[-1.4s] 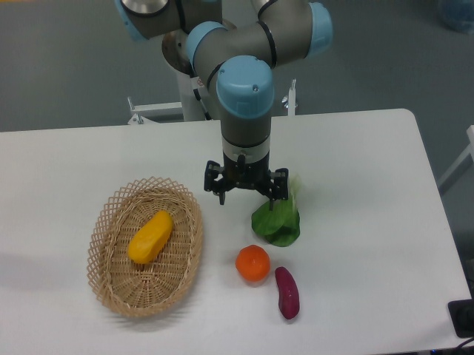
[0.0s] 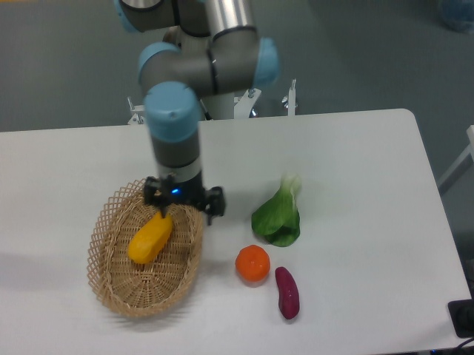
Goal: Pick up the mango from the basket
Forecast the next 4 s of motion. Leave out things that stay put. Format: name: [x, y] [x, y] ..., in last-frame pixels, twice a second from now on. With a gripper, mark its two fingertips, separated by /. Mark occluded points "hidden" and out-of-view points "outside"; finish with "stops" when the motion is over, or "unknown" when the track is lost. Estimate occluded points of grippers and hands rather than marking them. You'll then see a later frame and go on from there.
yellow mango: [150, 237] [150, 237] [150, 237] [150, 237] [150, 237] [170, 234] [217, 228] [276, 212] [326, 192]
gripper: [209, 218]/[167, 211] [175, 238]/[136, 228] [166, 241]/[130, 228] [166, 246]/[131, 233] [156, 245]/[139, 238] [154, 243]/[139, 238] [211, 238]/[194, 234] [288, 214]/[269, 210] [348, 192]/[329, 187]

